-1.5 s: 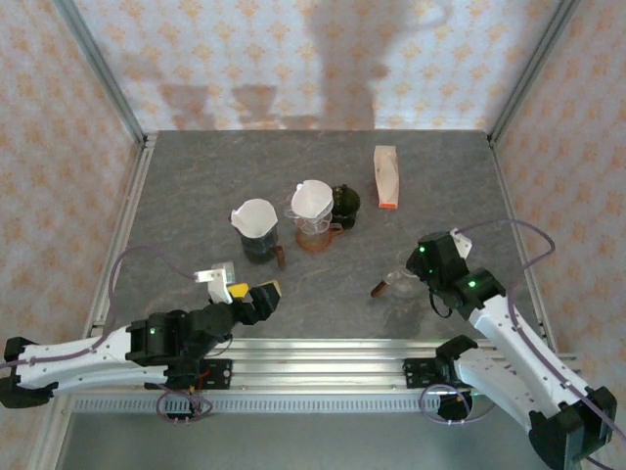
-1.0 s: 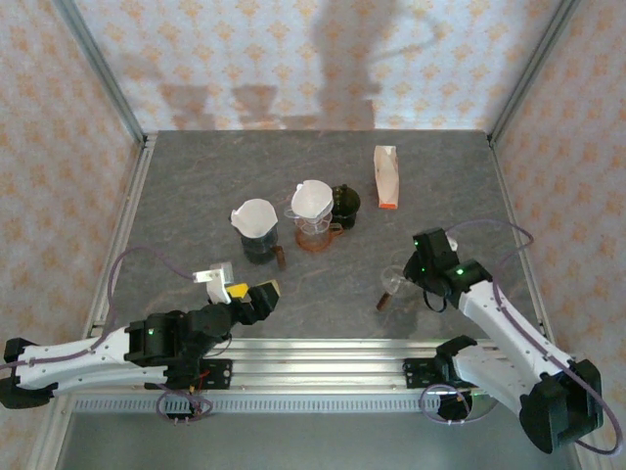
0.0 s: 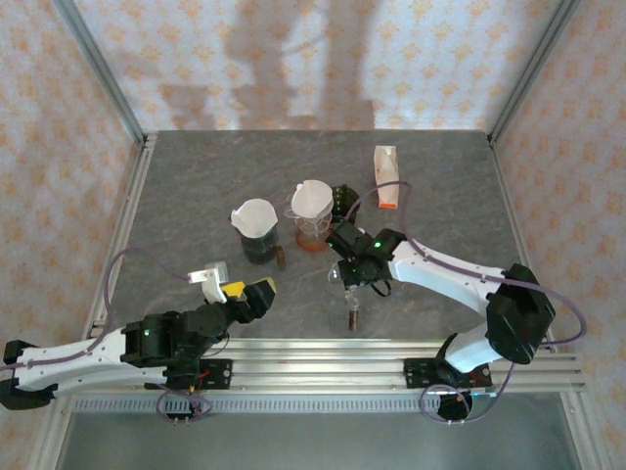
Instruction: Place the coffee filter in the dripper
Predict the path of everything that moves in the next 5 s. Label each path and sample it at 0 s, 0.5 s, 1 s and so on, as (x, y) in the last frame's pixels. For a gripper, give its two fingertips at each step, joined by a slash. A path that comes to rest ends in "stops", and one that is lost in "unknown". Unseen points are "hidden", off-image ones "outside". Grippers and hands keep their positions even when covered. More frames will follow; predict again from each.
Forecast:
dark green dripper: (343, 206) (343, 206) (343, 206) (343, 206) (343, 206) (355, 208) (366, 209) (373, 222) (348, 262) (342, 269) (342, 269)
robot's right gripper: (356, 275)/(358, 274) (346, 274)/(361, 270) (368, 220)/(386, 225) (358, 199)/(372, 207) (353, 202)/(361, 207) (357, 201)/(358, 202) (374, 198)/(374, 199) (394, 219)/(395, 220) (362, 260)/(363, 260) (359, 262)/(360, 262) (352, 260)/(369, 261)

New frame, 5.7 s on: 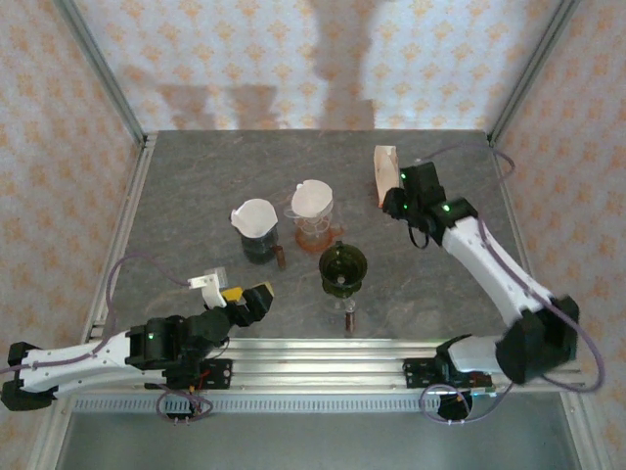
white paper coffee filter: hidden hidden hidden hidden hidden hidden hidden (381, 230) (373, 263) (362, 263) (350, 262)
robot's right gripper: (391, 201)/(405, 205) (381, 172)/(393, 176) (377, 158)/(388, 164) (378, 164)/(385, 169) (383, 169)/(383, 169) (390, 173)/(390, 173) (403, 185)/(403, 185) (388, 229)/(388, 229) (378, 253)/(378, 253) (363, 250)/(363, 250) (342, 255)/(342, 255)

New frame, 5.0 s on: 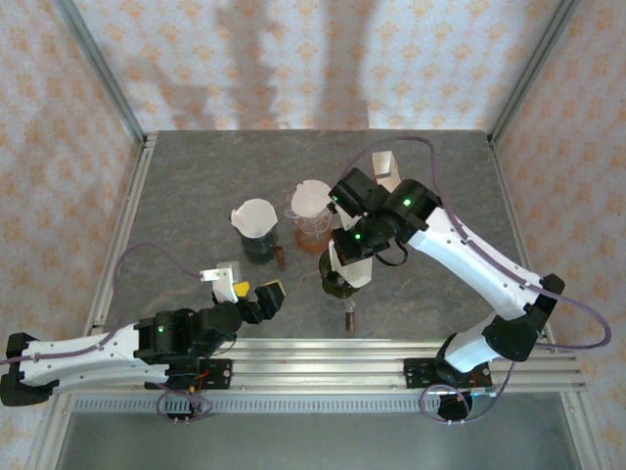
robot's left gripper: (249, 283)/(279, 282) (250, 284)/(281, 283) (258, 279)/(287, 281) (300, 250)/(317, 254) (308, 256)/(330, 262) (309, 260)/(327, 264) (307, 260)/(324, 264) (309, 259)/(326, 263) (307, 260)/(326, 264) (310, 254)/(328, 256) (312, 256)/(329, 258)
robot's right gripper: (343, 254)/(343, 254) (336, 263)/(336, 263) (333, 258)/(348, 253) (359, 256)/(376, 251) (362, 255)/(380, 251) (363, 256)/(378, 253) (360, 258)/(372, 255) (361, 256)/(363, 256) stops

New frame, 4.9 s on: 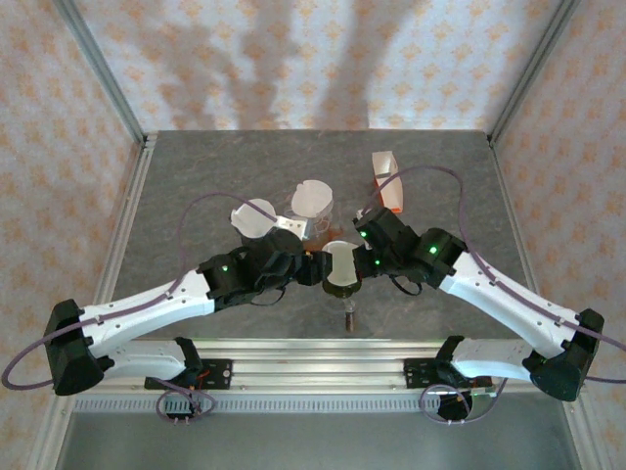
robot's right gripper: (360, 258)/(360, 258) (360, 257)/(360, 257) (354, 258)/(374, 252) (356, 261)/(378, 255) (363, 262)/(386, 257) (345, 263)/(375, 255) (340, 270)/(371, 261) (339, 270)/(370, 261) (339, 269)/(369, 261) (340, 269)/(370, 260) (341, 264)/(373, 256)

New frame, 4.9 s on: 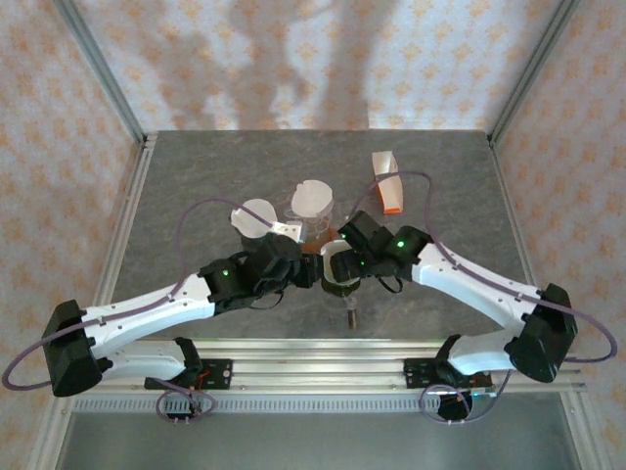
robot's right gripper: (341, 267)/(371, 258) (352, 254)/(385, 248) (358, 257)/(391, 251) (354, 257)/(386, 251) (362, 256)/(391, 251) (366, 257)/(394, 253) (357, 260)/(386, 256) (358, 270)/(381, 265) (355, 263)/(380, 258) (355, 256)/(378, 252) (357, 262)/(378, 258)

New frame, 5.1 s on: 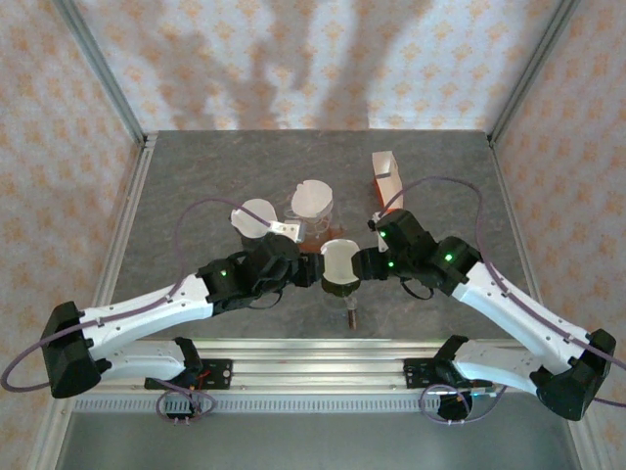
robot's left gripper: (306, 258)/(322, 259) (304, 257)/(325, 259) (311, 261)/(323, 262) (310, 261)/(323, 262) (310, 252)/(327, 254) (309, 249)/(323, 250) (311, 255)/(327, 257) (310, 263)/(323, 264) (308, 263)/(325, 264) (306, 262)/(328, 264) (295, 252)/(327, 254)
robot's right gripper: (357, 263)/(377, 260) (359, 264)/(375, 261) (359, 264)/(375, 261) (359, 264)/(376, 261) (360, 263)/(376, 260) (360, 263)/(377, 260) (360, 263)/(377, 260) (360, 263)/(377, 260) (359, 260)/(386, 256) (363, 254)/(393, 250) (366, 250)/(403, 246)

